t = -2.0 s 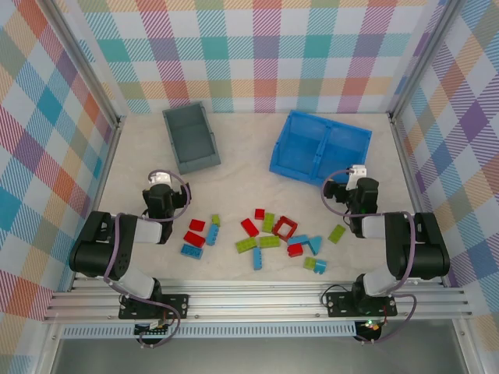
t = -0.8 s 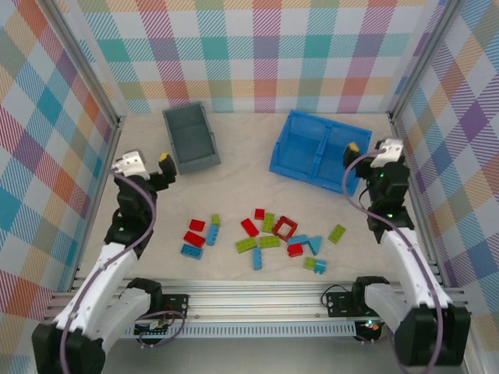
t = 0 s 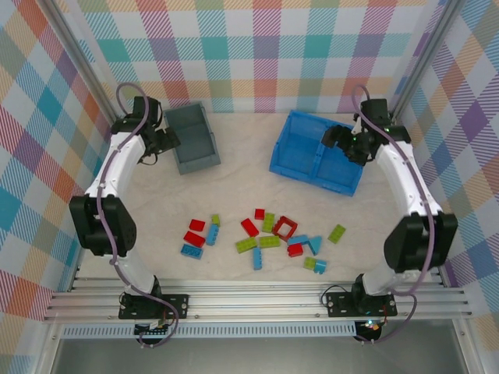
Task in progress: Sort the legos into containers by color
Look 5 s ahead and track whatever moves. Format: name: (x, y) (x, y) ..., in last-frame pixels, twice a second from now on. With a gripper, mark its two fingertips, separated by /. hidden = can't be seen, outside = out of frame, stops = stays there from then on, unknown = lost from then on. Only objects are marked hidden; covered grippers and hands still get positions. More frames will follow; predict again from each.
gray plastic bin: (191, 138) (191, 138) (191, 138) (192, 139) (201, 146) (218, 159) stops
blue two-compartment bin: (320, 152) (320, 152) (321, 152) (320, 152) (311, 153) (299, 155) (290, 154) stops
robot's left gripper: (144, 155)/(170, 143) (152, 155)/(177, 146) (157, 151)/(178, 145) (169, 141)/(172, 141) (181, 146)/(183, 146) (198, 159)/(201, 159) (200, 159)/(202, 159) (192, 158)/(204, 158) (166, 154)/(185, 150) (194, 231)/(211, 233) (205, 230)/(217, 231)
robot's right gripper: (326, 142)/(346, 154) (313, 143)/(328, 149) (316, 151)/(324, 153) (318, 151)/(324, 152) (305, 153)/(311, 154) (294, 154)/(300, 154) (286, 155)/(291, 155) (277, 155)/(289, 156) (281, 134)/(298, 135) (259, 242)/(275, 232) (261, 244)/(277, 235)

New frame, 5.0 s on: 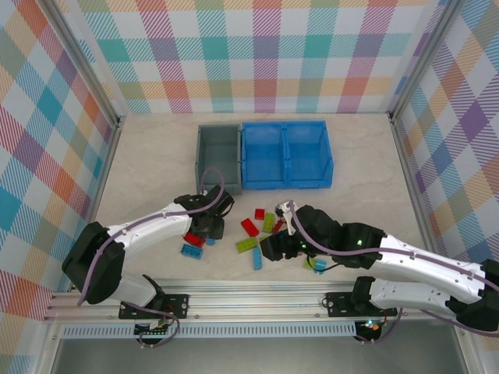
narrow blue brick: (212, 235) (212, 235) (217, 205) (223, 169) (222, 171) stops
long green brick: hidden hidden hidden hidden hidden hidden (337, 234) (337, 234) (337, 234) (325, 207) (314, 181)
robot's left gripper: (205, 230)/(216, 231) (209, 233)/(216, 234) (219, 186)/(226, 186) (218, 168)/(225, 168) (213, 161)/(230, 159) (246, 189)/(271, 195) (255, 230)/(279, 240) (255, 227)/(279, 236) (253, 225)/(277, 233) (236, 197)/(262, 201) (234, 198)/(261, 203)
robot's right gripper: (261, 244)/(278, 235) (259, 243)/(276, 235) (265, 223)/(283, 216) (260, 200)/(281, 194) (285, 198)/(305, 198) (324, 206)/(344, 215) (325, 226)/(341, 236) (328, 231)/(340, 238) (331, 232)/(339, 237) (311, 177)/(321, 180) (304, 168)/(314, 169)

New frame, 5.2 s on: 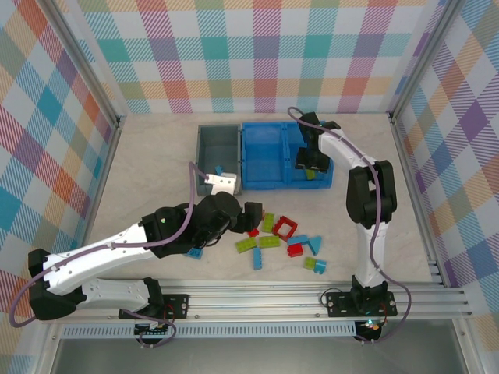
red window-frame brick: (285, 228) (285, 228) (285, 228) (285, 228) (285, 228) (285, 228) (285, 228) (282, 207) (276, 171) (271, 156) (269, 154)
robot's left gripper: (230, 201)/(257, 205) (234, 213)/(253, 216) (279, 218)/(289, 224) (279, 213)/(286, 217) (277, 214)/(285, 218) (277, 213)/(284, 217) (277, 220)/(282, 222) (275, 215)/(276, 216) (255, 145)/(256, 145) (257, 150)/(257, 149) (262, 150)/(265, 149)
robot's right gripper: (302, 168)/(317, 170) (300, 150)/(314, 152) (326, 217)/(338, 218) (326, 226)/(337, 228) (324, 225)/(335, 227) (323, 225)/(335, 227) (324, 225)/(335, 227) (322, 222)/(334, 224) (297, 180)/(311, 178) (288, 168)/(303, 167) (288, 170)/(303, 169)

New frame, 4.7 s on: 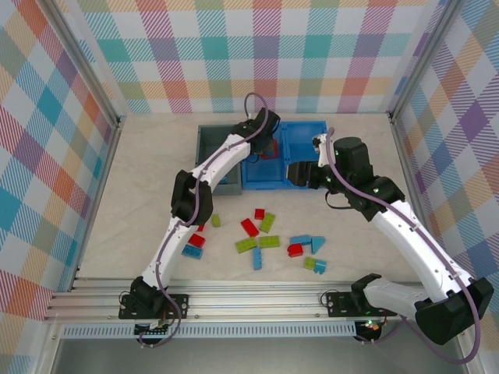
small blue brick: (320, 266) (320, 266) (320, 266) (320, 266) hidden hidden hidden hidden hidden (323, 256) (323, 256)
robot's left gripper: (260, 146)/(261, 146) (260, 151)/(266, 150) (242, 117)/(258, 113) (243, 206)/(262, 212) (222, 235)/(241, 241) (225, 235)/(245, 240) (226, 234)/(246, 239) (228, 235)/(248, 239) (223, 233)/(243, 236) (226, 202)/(248, 206) (239, 194)/(262, 197)
robot's right gripper: (288, 169)/(303, 168) (289, 171)/(304, 170) (297, 175)/(313, 175) (299, 233)/(314, 235) (296, 268)/(314, 272) (299, 265)/(317, 273) (301, 253)/(317, 259) (303, 264)/(319, 269) (307, 264)/(315, 266) (300, 206)/(309, 208) (298, 167)/(306, 169)

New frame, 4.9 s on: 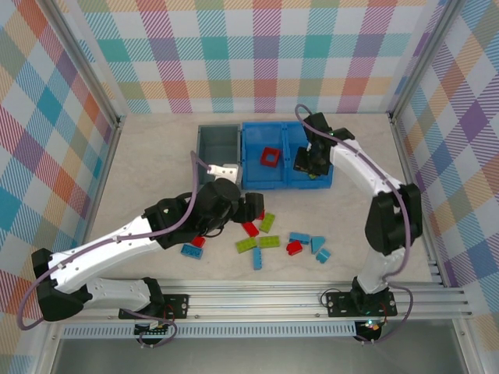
wide blue brick: (192, 251) (192, 251) hidden hidden hidden hidden hidden (204, 210) (210, 185) hidden hidden
robot's left gripper: (236, 195)/(259, 198) (241, 196)/(264, 199) (207, 214)/(230, 212) (185, 258)/(208, 248) (186, 262)/(209, 248) (183, 256)/(199, 245) (186, 254)/(193, 248) (197, 211)/(205, 207) (212, 169)/(220, 167) (208, 174)/(221, 174) (202, 162)/(223, 160)
robot's right gripper: (299, 169)/(307, 171) (294, 170)/(306, 173) (294, 154)/(309, 158) (256, 224)/(271, 217) (253, 238)/(269, 230) (244, 250)/(256, 241) (242, 252)/(253, 243) (238, 225)/(251, 214) (238, 200)/(254, 191) (243, 202)/(259, 195) (275, 222)/(295, 225)

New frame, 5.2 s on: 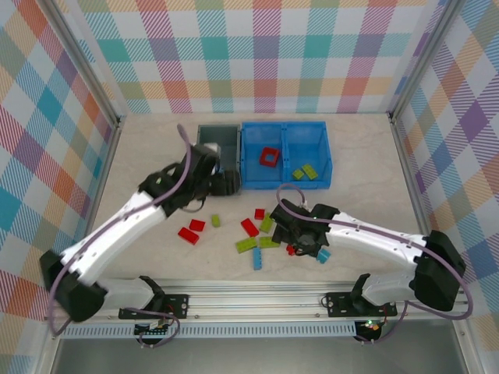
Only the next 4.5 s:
chunky red brick: (294, 248) (294, 248) (295, 249) hidden hidden (254, 153) stops
robot's left gripper: (210, 179)/(233, 178) (225, 221)/(242, 229) (226, 222)/(243, 230) (215, 201)/(235, 204) (238, 176)/(261, 177) (240, 176)/(263, 178) (219, 188)/(242, 188) (236, 224)/(255, 225) (247, 259)/(265, 259) (253, 259)/(260, 259)
robot's right gripper: (280, 238)/(304, 246) (285, 241)/(302, 255) (289, 247)/(297, 254) (262, 203)/(271, 207) (250, 151)/(258, 153) (247, 150)/(262, 154) (255, 133)/(270, 136) (286, 190)/(304, 192) (299, 230)/(318, 231) (301, 230)/(318, 232)

